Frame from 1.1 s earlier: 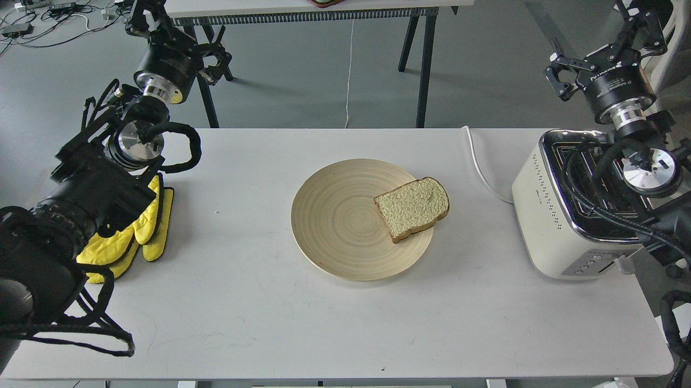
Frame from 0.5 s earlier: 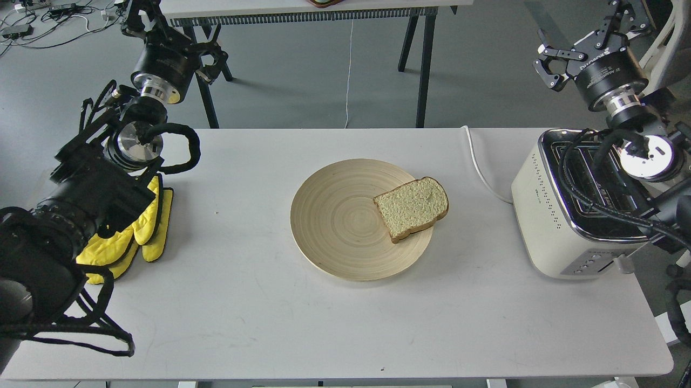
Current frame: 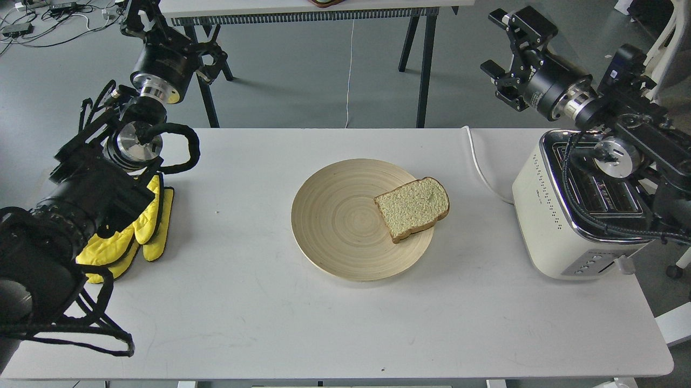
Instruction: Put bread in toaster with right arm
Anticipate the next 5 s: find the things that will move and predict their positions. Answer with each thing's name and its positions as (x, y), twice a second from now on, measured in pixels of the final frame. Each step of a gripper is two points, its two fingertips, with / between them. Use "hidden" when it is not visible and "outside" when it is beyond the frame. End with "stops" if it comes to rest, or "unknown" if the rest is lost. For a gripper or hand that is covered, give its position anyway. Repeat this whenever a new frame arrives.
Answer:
slice of bread: (411, 208) (411, 208) (411, 208) (411, 208) (411, 208) (408, 202) (436, 153) (519, 82) (637, 108) (613, 148) (605, 161)
robot's right gripper: (498, 13)/(489, 59) (438, 122)/(457, 147) (433, 165)/(458, 184) (435, 185)/(454, 198) (431, 188)/(443, 197) (437, 193)/(438, 193) (452, 138)/(453, 138) (598, 6)/(598, 6) (690, 67)/(690, 67) (651, 117)/(651, 117) (627, 133)/(647, 136)

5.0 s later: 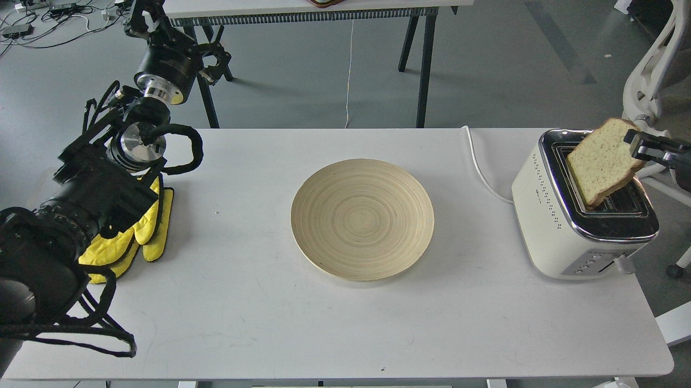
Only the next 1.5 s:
slice of bread: (605, 162) (598, 166) (591, 172) (586, 176)
robot's right gripper: (625, 133)/(648, 137) (624, 69)/(668, 83) outside/(592, 2) outside/(558, 16)

